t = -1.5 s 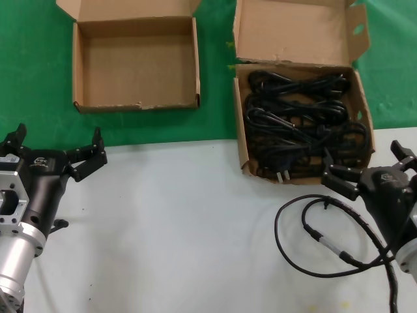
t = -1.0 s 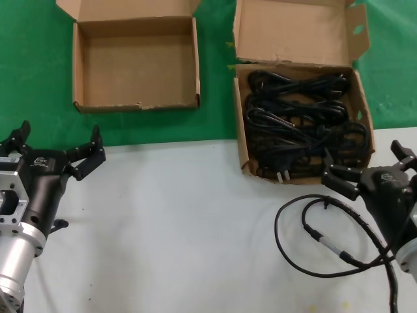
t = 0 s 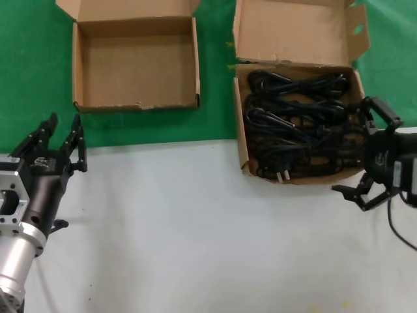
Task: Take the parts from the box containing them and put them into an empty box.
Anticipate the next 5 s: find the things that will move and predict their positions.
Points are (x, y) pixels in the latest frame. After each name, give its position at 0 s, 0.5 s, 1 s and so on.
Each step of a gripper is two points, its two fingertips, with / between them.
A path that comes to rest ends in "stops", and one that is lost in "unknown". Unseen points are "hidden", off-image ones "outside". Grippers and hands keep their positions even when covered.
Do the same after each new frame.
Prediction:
bundled black power cord: (310, 146) (310, 146) (310, 146) (307, 143) (294, 117) (273, 76) (235, 63) (192, 56) (149, 50) stops
robot's left gripper: (51, 116)/(78, 117) (61, 115)/(69, 115) stops
robot's right gripper: (334, 186)/(336, 114) (333, 179)/(310, 115) (320, 169)/(298, 114) (310, 157)/(295, 120) (302, 143)/(296, 127) (289, 88)/(285, 78) (201, 35)/(197, 24) (151, 32)/(147, 20) (156, 30)/(150, 10) (221, 15)/outside (236, 33)/outside

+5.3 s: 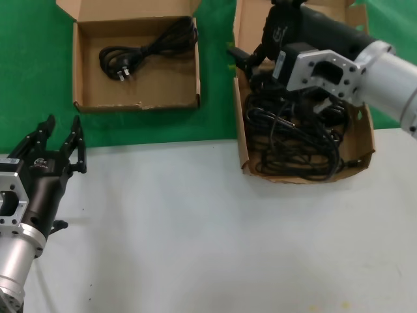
robot's left gripper: (57, 116)/(71, 117) (43, 120)/(81, 121) (29, 125)/(89, 127) (21, 129)/(92, 131) (18, 131)/(92, 133) stops
robot's right gripper: (232, 48)/outside (235, 69)/outside (252, 87)/(309, 29) (281, 111)/(347, 74) (316, 141)/(384, 127) (321, 146)/(388, 134) stops

